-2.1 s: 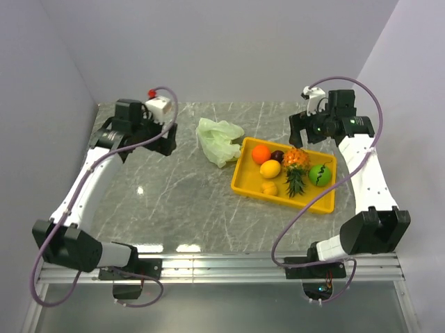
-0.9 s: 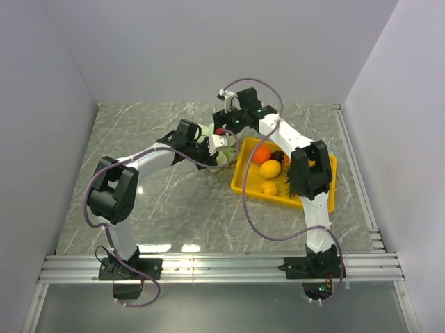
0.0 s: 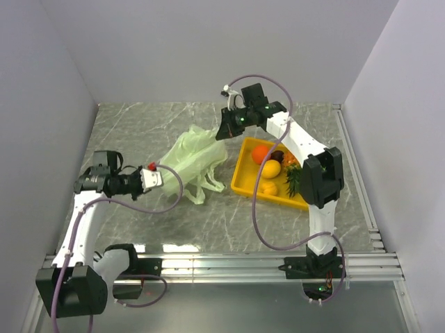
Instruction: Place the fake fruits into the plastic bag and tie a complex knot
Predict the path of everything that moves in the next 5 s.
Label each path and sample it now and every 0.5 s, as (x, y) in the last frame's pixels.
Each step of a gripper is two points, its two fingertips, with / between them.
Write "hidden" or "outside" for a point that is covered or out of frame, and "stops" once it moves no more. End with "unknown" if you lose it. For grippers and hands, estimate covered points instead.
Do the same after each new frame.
pale green plastic bag: (195, 162) (191, 169) (190, 173) (180, 158) (180, 158) (180, 159) (182, 161) (187, 166) (189, 172) (190, 172) (189, 162)
robot's left gripper: (159, 185)/(159, 185) (151, 146)/(164, 165) (190, 137)/(196, 142) (172, 132)/(172, 132) (169, 135)/(169, 135) (163, 133)/(163, 133) (133, 140)/(133, 140) (130, 133)/(130, 133) (151, 135)/(151, 135) (152, 134)/(155, 131) (120, 142)/(138, 143)
robot's right gripper: (217, 138)/(217, 138) (216, 151)/(216, 151) (210, 146)/(210, 146) (217, 143)/(229, 136) (215, 158)/(226, 155) (209, 169)/(213, 167) (244, 148)/(244, 148) (239, 146)/(252, 140) (167, 148)/(176, 128) (167, 156)/(167, 156) (185, 121)/(185, 121)

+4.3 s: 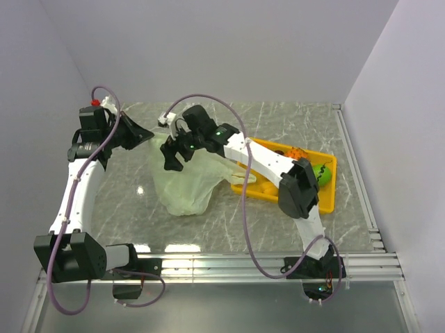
pale green plastic bag: (191, 176) (189, 166) (188, 156) (196, 148) (203, 141) (199, 152) (196, 162) (196, 160) (196, 159) (191, 159) (183, 161)
robot's left gripper: (153, 134)/(153, 134) (114, 133)/(132, 127) (144, 157)/(157, 166) (168, 149)/(172, 154) (170, 166)/(170, 166) (159, 158)/(171, 168) (159, 169)/(170, 182) (165, 165)/(175, 180) (167, 169)/(175, 183) (165, 171)/(173, 185) (167, 191)/(167, 191)
robot's right gripper: (164, 168)/(173, 152) (181, 122)/(181, 122) (180, 132)/(180, 132) (179, 136)/(179, 136) (192, 115)/(192, 115) (186, 128)/(186, 128) (183, 139)/(183, 139) (181, 138)/(181, 138) (181, 137)/(181, 137) (177, 139)/(177, 139) (168, 132)/(168, 132)

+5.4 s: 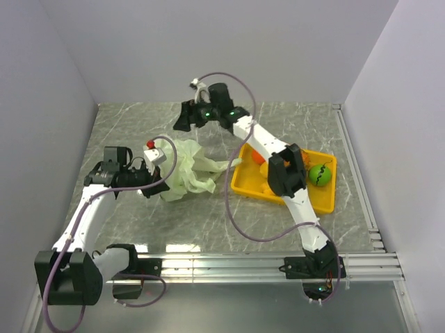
pale green plastic bag: (186, 169) (185, 163) (180, 160) (176, 160) (179, 167) (178, 169) (177, 168) (177, 167) (179, 170) (176, 165) (175, 157)
robot's left gripper: (169, 187)/(169, 187) (171, 180)/(171, 180) (170, 178)/(170, 178) (141, 180)/(141, 180) (141, 188)/(142, 188) (134, 173)/(140, 185) (128, 152)/(139, 173) (131, 129)/(146, 148) (159, 133)/(172, 150) (184, 140)/(200, 161) (171, 158)/(190, 176)
robot's right gripper: (174, 128)/(186, 122) (214, 144)/(222, 131) (201, 170)/(201, 170) (234, 180)/(234, 180) (228, 196)/(228, 179) (219, 165)/(225, 146) (209, 159)/(216, 141) (210, 159)/(215, 146) (215, 161)/(215, 161) (206, 151)/(206, 151) (205, 152)/(205, 152)

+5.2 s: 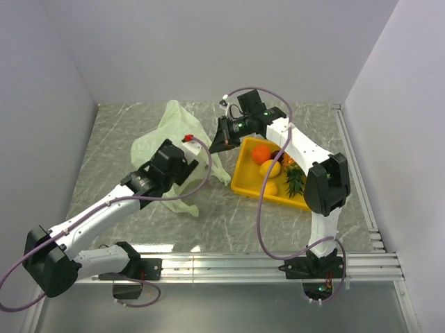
pale green plastic bag: (175, 154) (184, 158) (192, 164) stops
toy pineapple: (296, 170) (296, 170) (296, 170) (296, 170) (297, 170) (296, 170) (296, 171) (293, 171) (283, 158) (272, 142) (253, 135)
robot's left gripper: (164, 155)/(181, 167) (175, 162)/(175, 162) (186, 164)/(186, 164) (187, 159)/(187, 159) (187, 159)/(187, 159) stops
robot's right gripper: (209, 153)/(209, 153) (215, 141)/(215, 141) (221, 120)/(234, 118) (271, 149)/(287, 144) (288, 158)/(310, 156) (285, 161)/(306, 163) (288, 162)/(304, 164) (291, 174)/(312, 174) (286, 182)/(304, 181) (292, 177)/(298, 176) (252, 150)/(258, 145)

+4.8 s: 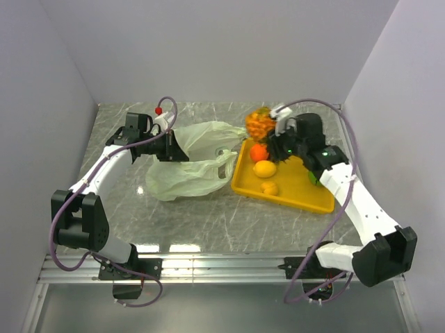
pale green plastic bag: (193, 162) (192, 162) (191, 163) (190, 164) (193, 164) (196, 164) (197, 165) (195, 166) (198, 166) (203, 163) (206, 166)
toy pineapple: (265, 132) (244, 141) (229, 151) (216, 159) (209, 161) (203, 164) (198, 166) (195, 167) (194, 166) hidden hidden
robot's left gripper: (189, 159)/(189, 159) (193, 157)/(193, 157) (198, 150)/(198, 150) (197, 146)/(197, 146) (203, 157)/(203, 157) (206, 154)/(206, 154) (199, 152)/(199, 152) (197, 161)/(197, 161) (194, 162)/(194, 162) (199, 166)/(199, 166) (198, 165)/(198, 165)
robot's right gripper: (267, 148)/(273, 144) (239, 162)/(243, 155) (234, 180)/(236, 172) (227, 171)/(230, 165) (217, 164)/(222, 161) (200, 141)/(205, 142) (202, 166)/(218, 160) (219, 203)/(222, 181) (233, 176)/(246, 155) (253, 159)/(271, 151) (234, 169)/(249, 152)

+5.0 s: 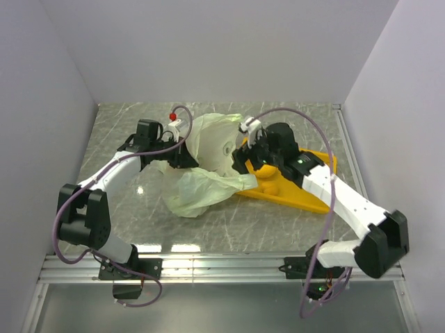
yellow toy lemon: (265, 169) (265, 169) (265, 169) (265, 170) (261, 161) (253, 134) (215, 147) (202, 154) stops
toy orange: (259, 153) (259, 153) (259, 153) (259, 153) (259, 153) (259, 153) (259, 153) (259, 153) (259, 153) (261, 154) (257, 129)
robot's right gripper: (232, 166)/(248, 150) (248, 152)/(266, 143) (259, 175)/(274, 162) (261, 180)/(272, 166) (268, 173)/(278, 162) (254, 147)/(264, 133) (220, 154)/(227, 137) (246, 148)/(261, 134) (256, 150)/(272, 141) (254, 157)/(267, 151) (263, 133)/(278, 126)

